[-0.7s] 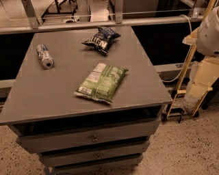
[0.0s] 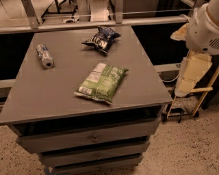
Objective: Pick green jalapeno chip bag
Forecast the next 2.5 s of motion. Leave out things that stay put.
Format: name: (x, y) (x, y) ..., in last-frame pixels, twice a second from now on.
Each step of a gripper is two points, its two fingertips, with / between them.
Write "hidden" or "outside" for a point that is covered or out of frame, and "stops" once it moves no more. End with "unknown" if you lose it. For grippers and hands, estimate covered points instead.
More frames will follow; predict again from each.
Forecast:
robot gripper: (179, 94)/(171, 37) (146, 81)/(136, 28) (123, 80)/(116, 36) (110, 84)/(109, 50) (109, 85)/(108, 59) (107, 86)/(107, 69)

